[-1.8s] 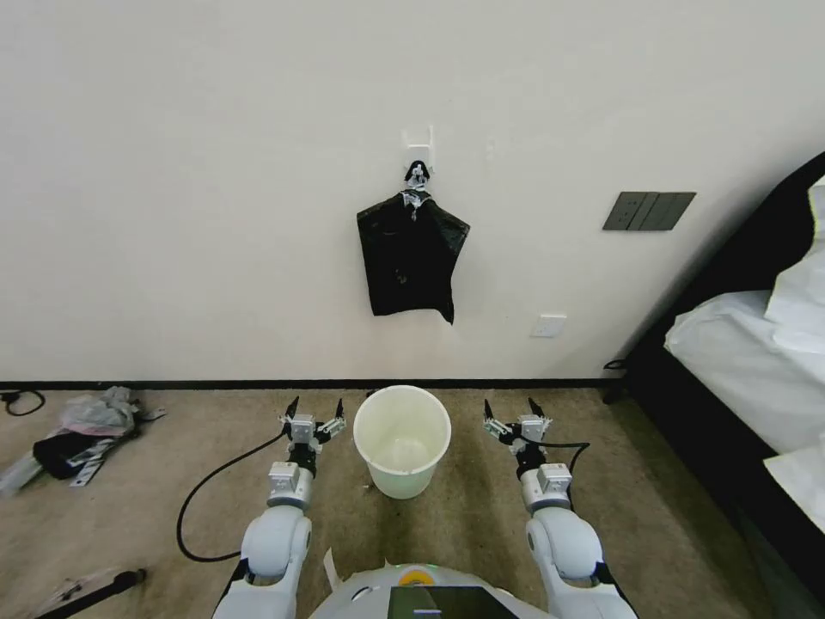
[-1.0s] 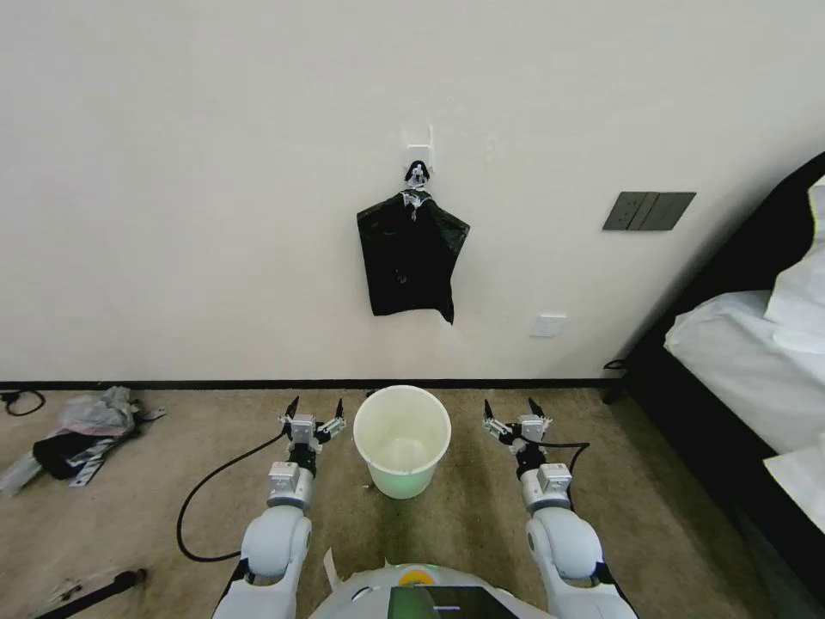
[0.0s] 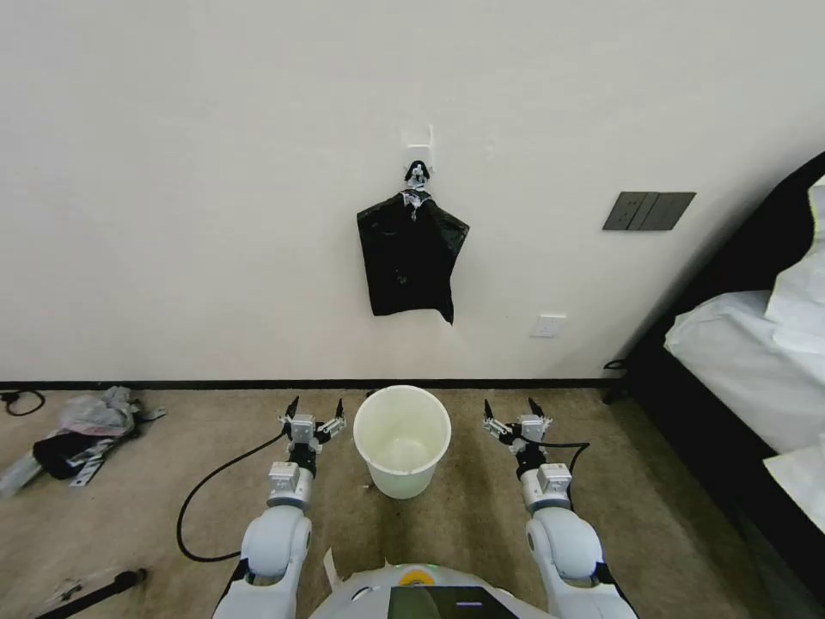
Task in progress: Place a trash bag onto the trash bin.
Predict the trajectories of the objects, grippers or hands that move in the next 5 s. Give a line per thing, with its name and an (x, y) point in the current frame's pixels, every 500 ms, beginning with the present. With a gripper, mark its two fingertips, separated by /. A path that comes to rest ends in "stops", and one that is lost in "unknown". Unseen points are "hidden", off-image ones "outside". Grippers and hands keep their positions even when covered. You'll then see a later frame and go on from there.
robot's left gripper: (299, 397)/(341, 399) (299, 397)/(341, 399) (299, 397)/(341, 399) (295, 383)/(346, 385) (285, 378)/(337, 380) (285, 385)/(338, 387) (279, 389)/(334, 391) (274, 388)/(330, 389) stops
robot's right gripper: (529, 400)/(487, 401) (529, 400)/(487, 401) (529, 400)/(487, 401) (546, 370)/(494, 371) (548, 370)/(495, 372) (471, 344)/(430, 349) (429, 301)/(391, 305) (410, 251)/(382, 233) (413, 220)/(395, 188) (419, 210)/(402, 175) (417, 198)/(405, 169)

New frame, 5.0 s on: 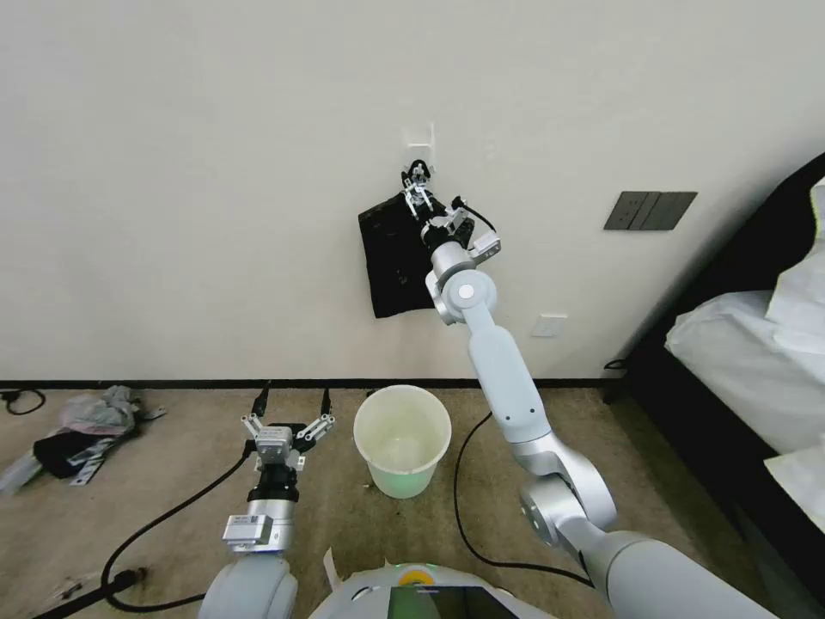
black plastic trash bag: (412, 249) (412, 249) (412, 248) (411, 246) (411, 243) (412, 245) (414, 255) (416, 267) (415, 274) (415, 277) (418, 270)
robot's left gripper: (269, 385)/(327, 386) (268, 385)/(326, 386) (268, 385)/(326, 386) (273, 384)/(330, 386) (274, 385)/(331, 387) (278, 385)/(334, 387) (281, 382)/(337, 384) (286, 379)/(342, 382) (286, 376)/(342, 380) (286, 376)/(342, 378) (299, 350)/(355, 360)
robot's right gripper: (417, 198)/(405, 169) (415, 189)/(411, 180) (416, 187)/(416, 187) (413, 218)/(413, 218) (407, 257)/(407, 257) (409, 282)/(409, 282) (411, 311)/(410, 311) (415, 340)/(415, 340) (414, 359)/(414, 359) (414, 370)/(414, 370) (430, 327)/(430, 327)

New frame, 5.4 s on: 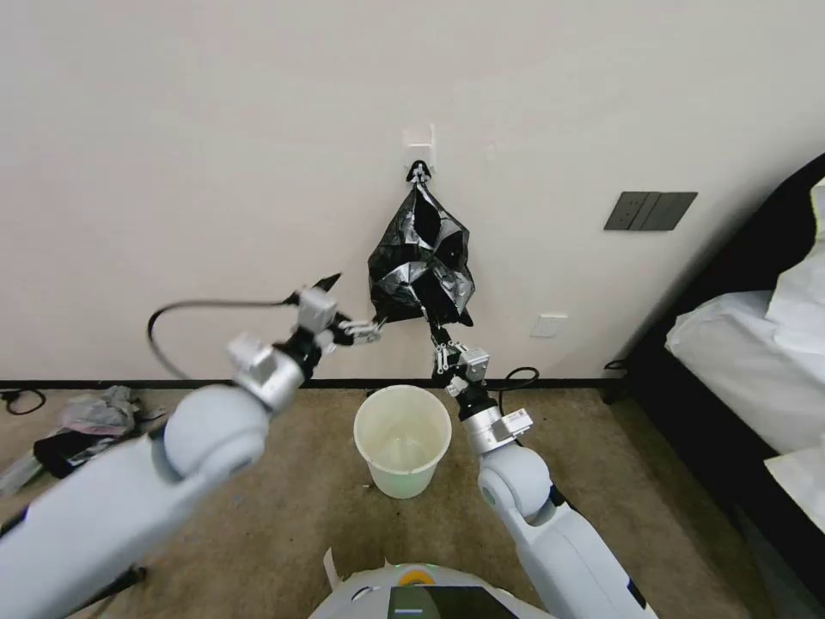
black plastic trash bag: (421, 262) (425, 260) (427, 260) (428, 260) (429, 260) (427, 260) (423, 259) (421, 258) (417, 259) (416, 260) (414, 279)
robot's left gripper: (338, 280)/(388, 307) (380, 242)/(424, 272) (399, 247)/(439, 276) (415, 256)/(444, 275) (417, 263)/(423, 266) (410, 255)/(410, 255) (415, 253)/(415, 253) (415, 259)/(415, 259) (405, 265)/(405, 265) (404, 265)/(404, 265) (393, 275)/(393, 276)
robot's right gripper: (432, 322)/(432, 322) (442, 318)/(442, 318) (445, 318)/(445, 318) (446, 318)/(446, 318) (447, 315)/(447, 315) (454, 317)/(450, 318) (499, 289)/(464, 298) (493, 257)/(446, 279) (462, 267)/(436, 281) (455, 270)/(452, 271) (454, 280)/(454, 280)

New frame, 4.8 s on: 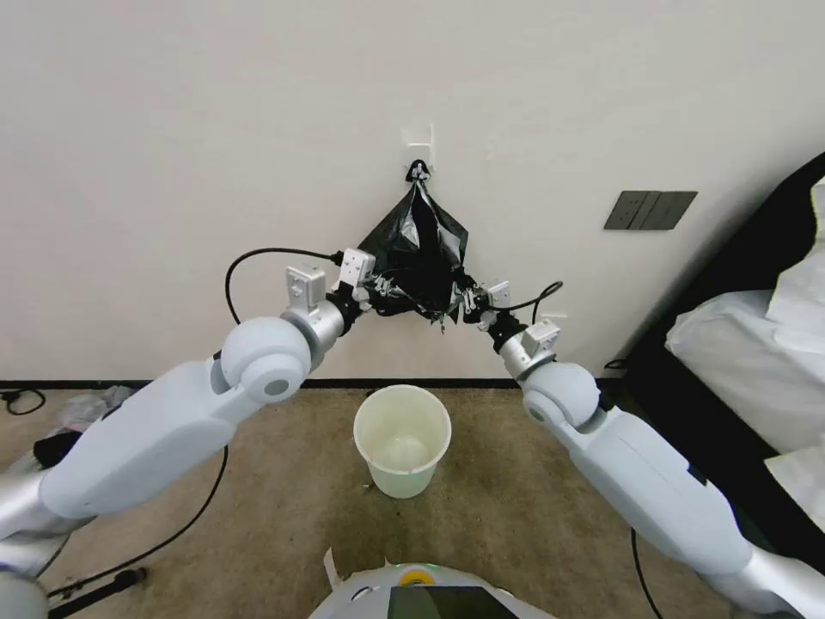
black plastic trash bag: (416, 260) (411, 306) (406, 356) (414, 365) (421, 375) (423, 387) (409, 409) (403, 423) (399, 433) (395, 444) (393, 443)
robot's left gripper: (398, 267)/(399, 267) (387, 291)/(387, 292) (384, 318)/(384, 318) (395, 344)/(395, 345) (397, 374)/(397, 374) (395, 380)/(395, 380) (374, 398)/(374, 398) (360, 423)/(360, 423) (348, 444)/(348, 444) (339, 453)/(339, 453) (343, 442)/(343, 442)
robot's right gripper: (456, 270)/(456, 270) (450, 297)/(450, 297) (452, 323)/(451, 323) (460, 344)/(460, 344) (468, 350)/(468, 350) (465, 356)/(465, 356) (456, 401)/(455, 401) (456, 439)/(456, 439) (455, 462)/(454, 462) stops

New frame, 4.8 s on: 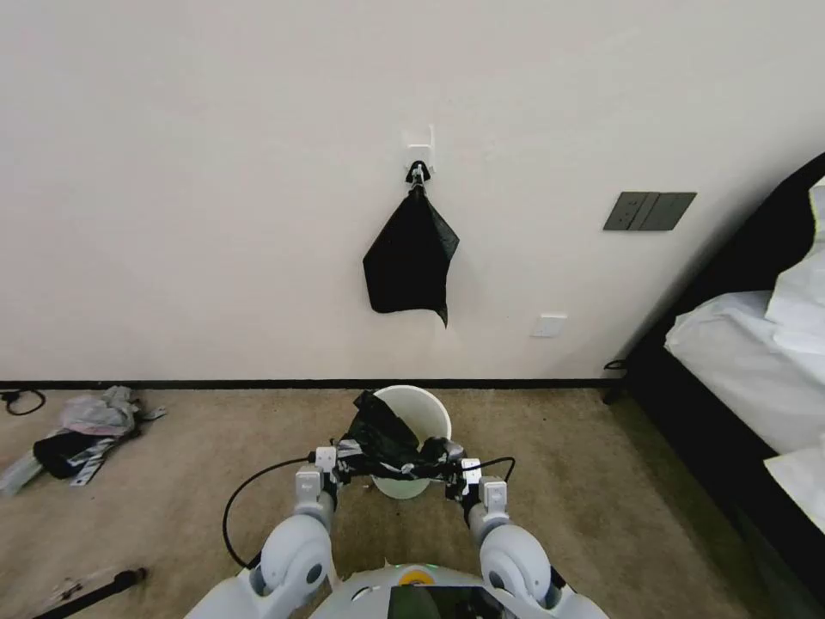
robot's left gripper: (341, 452)/(341, 452) (343, 441)/(344, 441) (318, 451)/(341, 449) (296, 445)/(339, 445) (313, 443)/(355, 452) (309, 414)/(355, 426) (281, 407)/(333, 416) (276, 421)/(329, 428) (282, 424)/(336, 431) (281, 425)/(334, 431) (275, 424)/(329, 427)
robot's right gripper: (451, 467)/(450, 467) (451, 462)/(450, 462) (465, 469)/(445, 470) (480, 472)/(439, 478) (483, 459)/(441, 467) (476, 406)/(435, 416) (453, 379)/(424, 393) (432, 379)/(410, 398) (424, 384)/(407, 402) (415, 391)/(409, 398) (411, 395)/(410, 397)

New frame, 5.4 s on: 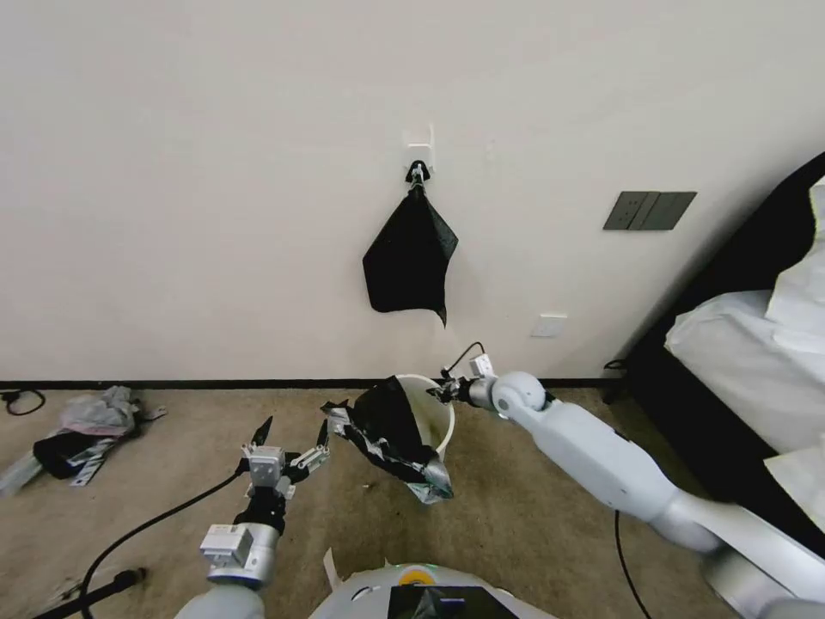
black plastic trash bag: (389, 435) (401, 419) (413, 413) (409, 424) stops
pale green trash bin: (406, 431) (427, 424) (439, 425) (434, 434) (433, 440) stops
robot's left gripper: (272, 418)/(326, 420) (283, 410)/(333, 412) (282, 411)/(332, 412) (282, 411)/(331, 412) (282, 412)/(332, 413) (274, 411)/(323, 410) (267, 410)/(315, 409) (273, 405)/(320, 404) (275, 406)/(323, 405) (304, 415)/(349, 417) (353, 423)/(392, 429)
robot's right gripper: (428, 389)/(427, 389) (461, 392)/(459, 392) (480, 405)/(479, 404) (475, 418)/(473, 417) (474, 426)/(467, 424) (495, 402)/(466, 401) (421, 406)/(383, 425) (407, 410)/(375, 429) (405, 417)/(393, 425) (408, 417)/(407, 417) (411, 415)/(411, 415)

